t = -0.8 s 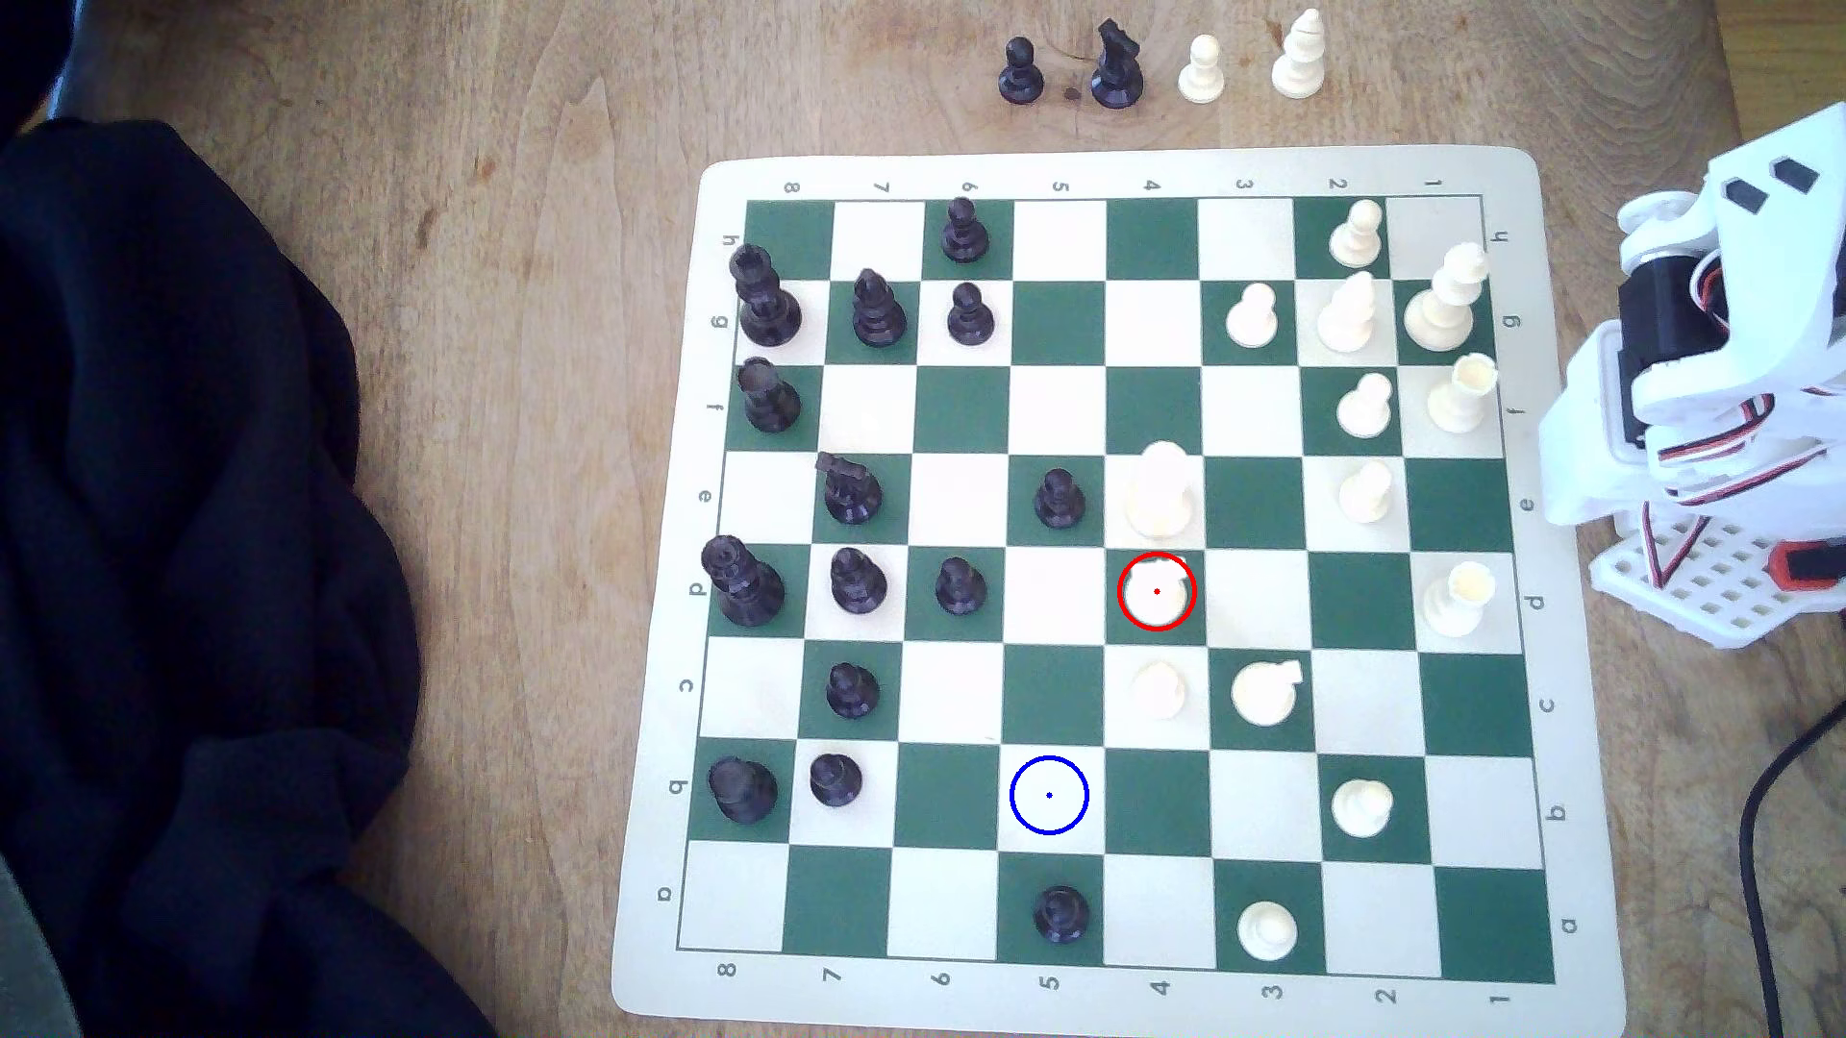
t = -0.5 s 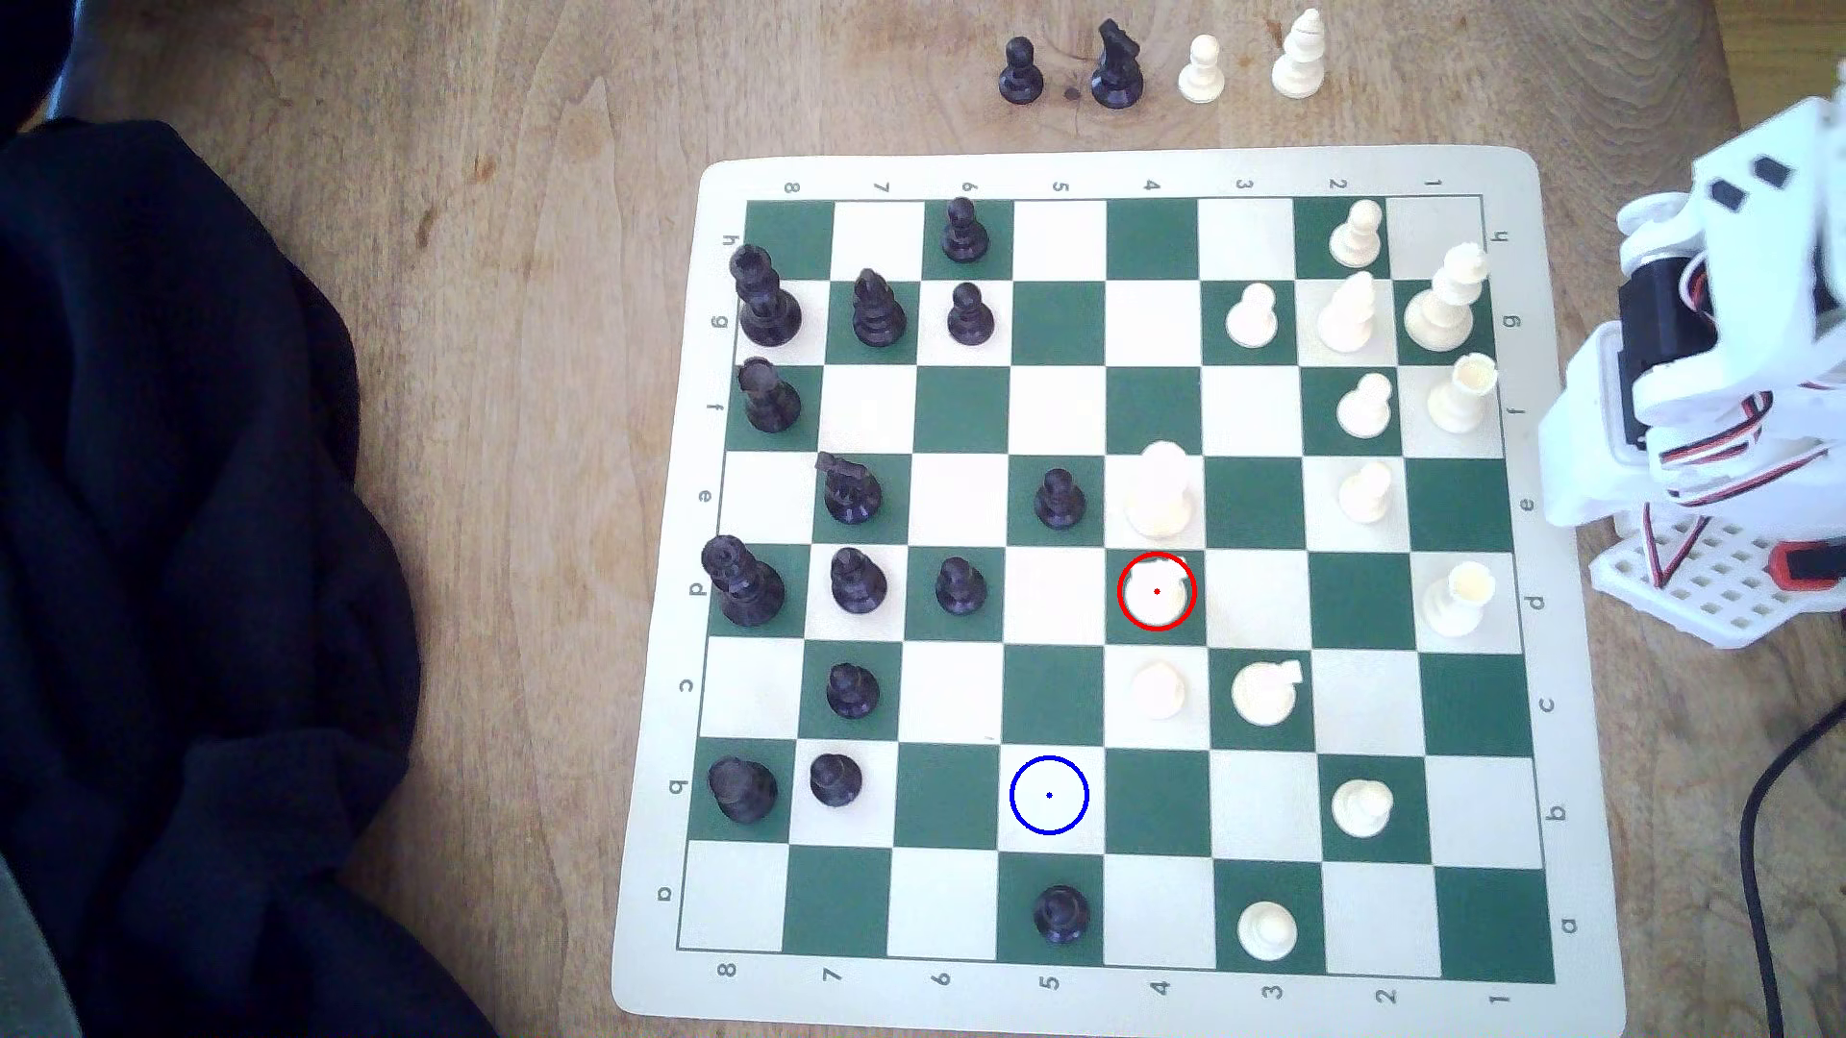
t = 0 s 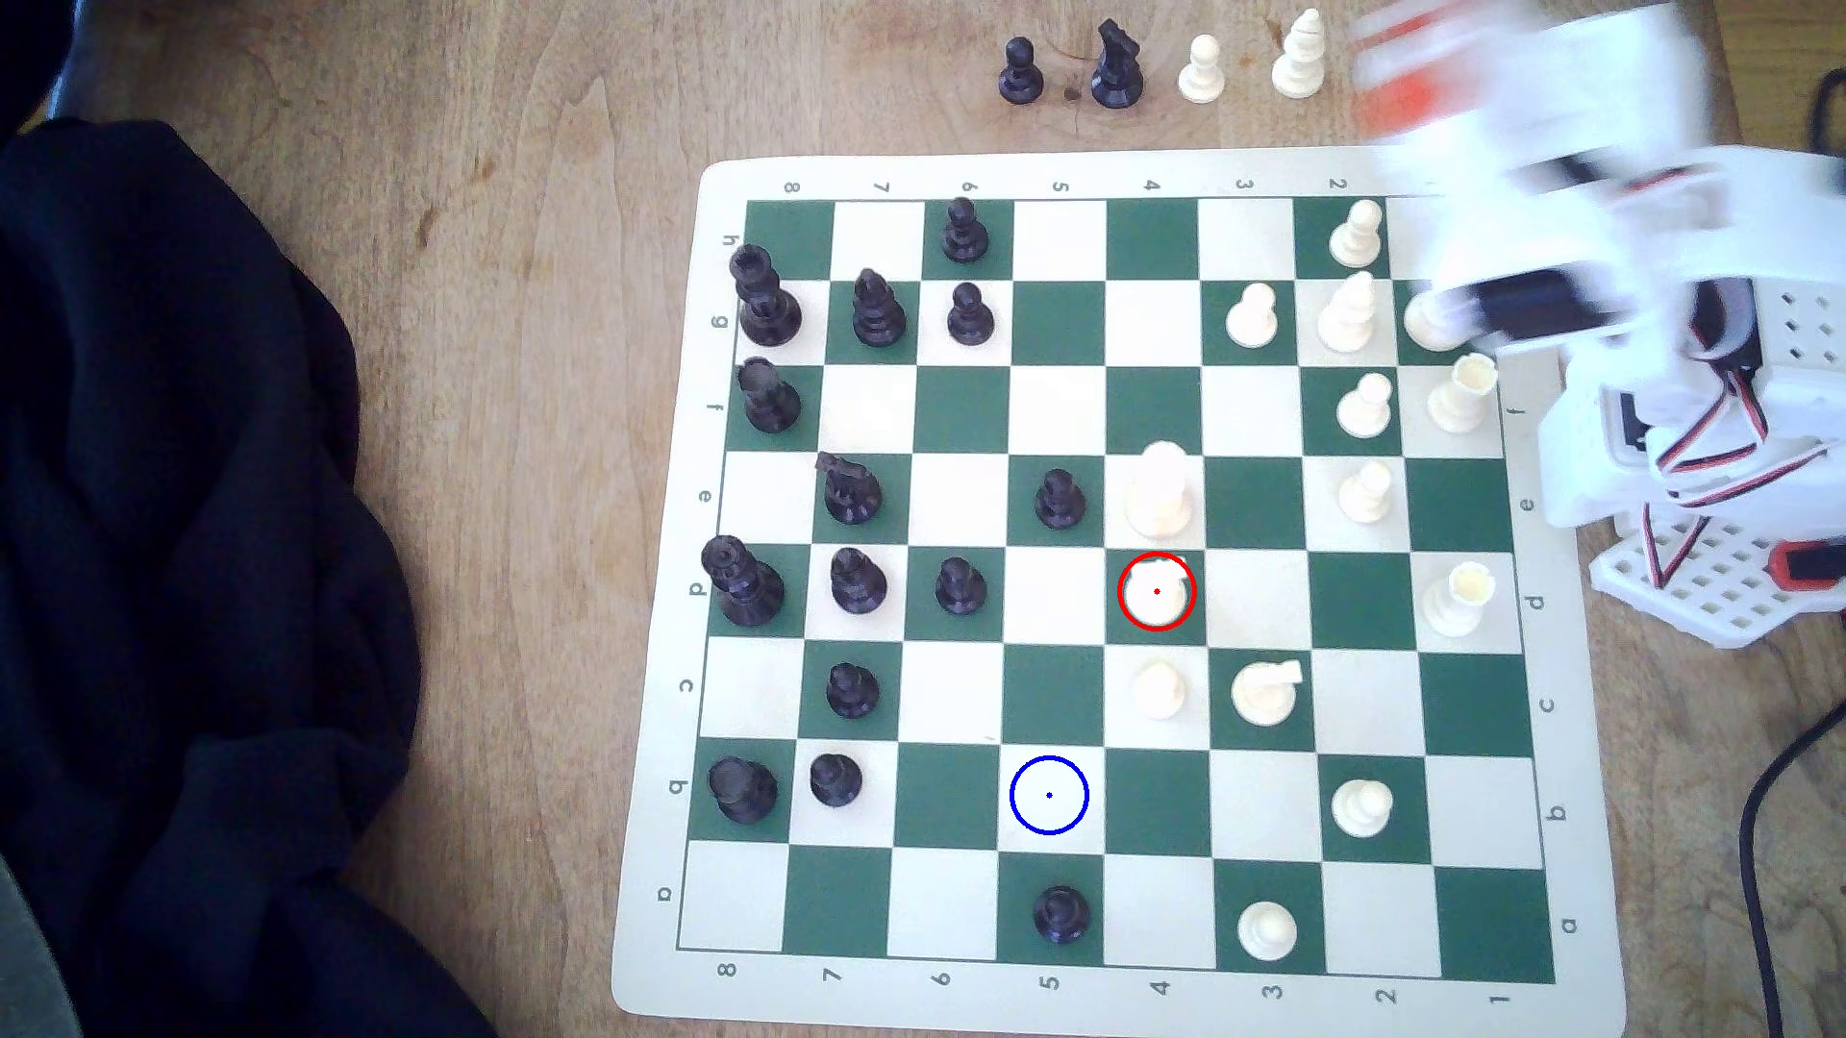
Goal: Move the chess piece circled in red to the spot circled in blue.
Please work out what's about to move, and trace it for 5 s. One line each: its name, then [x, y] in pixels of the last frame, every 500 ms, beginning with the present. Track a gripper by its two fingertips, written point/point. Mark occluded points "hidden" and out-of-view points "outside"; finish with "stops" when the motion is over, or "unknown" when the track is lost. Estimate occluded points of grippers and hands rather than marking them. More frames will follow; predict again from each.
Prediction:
white chess knight: [1157, 591] [1157, 591] [1157, 591] [1157, 591] [1157, 591] [1157, 591] [1157, 591] [1157, 590] [1138, 618] [1087, 739] [1066, 776]
gripper: [1332, 83]/[1331, 83] [1171, 318]/[1171, 318] [1259, 501]/[1293, 499] [1262, 553]/[1302, 545] [1214, 573]/[1248, 566] [1160, 595]/[1193, 589] [1137, 592]/[1163, 589] [1146, 609]/[1153, 608] [1144, 622]/[1151, 621] [1096, 771]/[1103, 768] [1057, 821]/[1064, 818]

